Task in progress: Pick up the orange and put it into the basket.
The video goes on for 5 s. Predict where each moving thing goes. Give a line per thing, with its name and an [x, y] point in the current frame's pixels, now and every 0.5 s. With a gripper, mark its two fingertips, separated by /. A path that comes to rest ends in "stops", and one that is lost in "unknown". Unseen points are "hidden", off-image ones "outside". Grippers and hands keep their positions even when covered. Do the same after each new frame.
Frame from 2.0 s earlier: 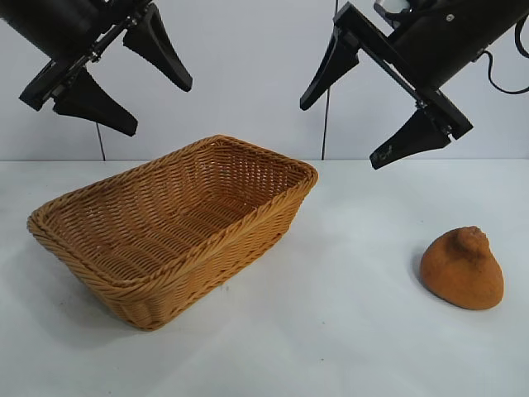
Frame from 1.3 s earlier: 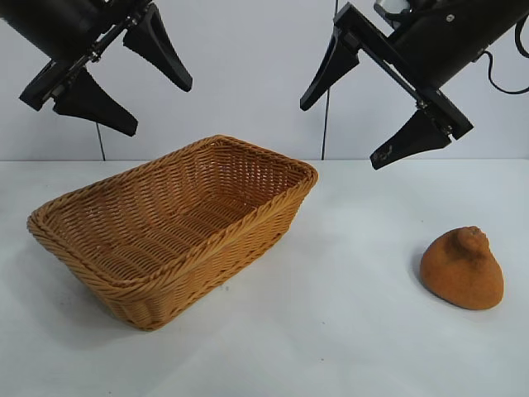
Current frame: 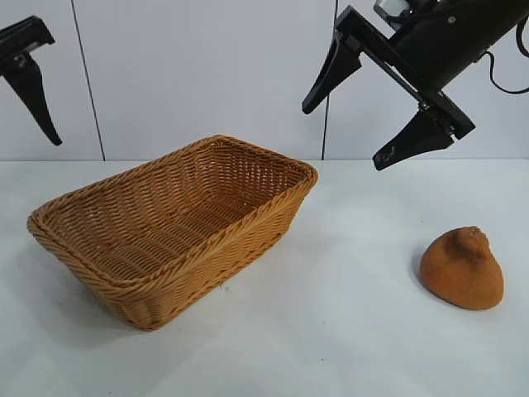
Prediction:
brown wicker basket: [172, 228] [172, 228] [180, 223] [204, 205] [223, 205] [236, 233] [240, 245] stops
robot's left gripper: outside/[44, 163] [31, 254]/[80, 220] [56, 314]/[99, 283] [89, 279]/[96, 274] [109, 219]/[116, 216] [124, 235]/[131, 233] [133, 249]/[145, 246] [105, 193]/[153, 182] [4, 106]/[55, 106] outside outside

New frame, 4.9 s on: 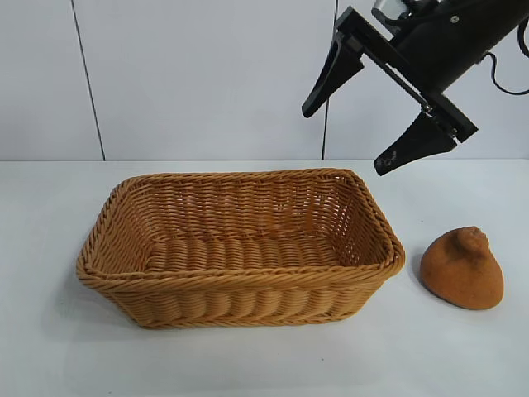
orange with a knobby top: [461, 270] [461, 270] [461, 270] [461, 270] [462, 256] [464, 197] [467, 139] [342, 129] [245, 162] [249, 237] [253, 246]
robot's right gripper: [319, 141]/[364, 175] [317, 138]/[362, 173] [358, 105]/[407, 125] [451, 123]/[508, 132] [472, 230]/outside [467, 292]/[481, 295] [462, 166]/[466, 168] [355, 126]/[359, 127] [243, 180]/[247, 180] [240, 255]/[258, 255] [240, 171]/[290, 167]

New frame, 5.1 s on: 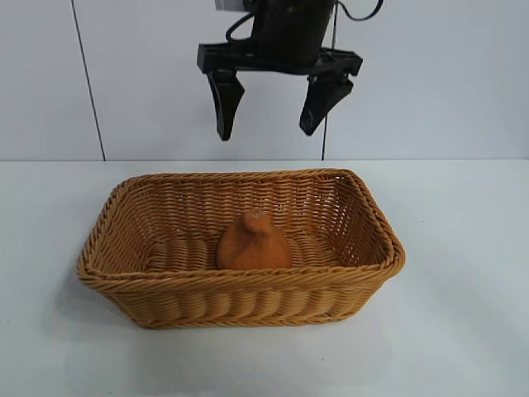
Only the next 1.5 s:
robot's right gripper: [244, 150]/[294, 146] [345, 109]/[392, 106] [482, 123]/outside outside

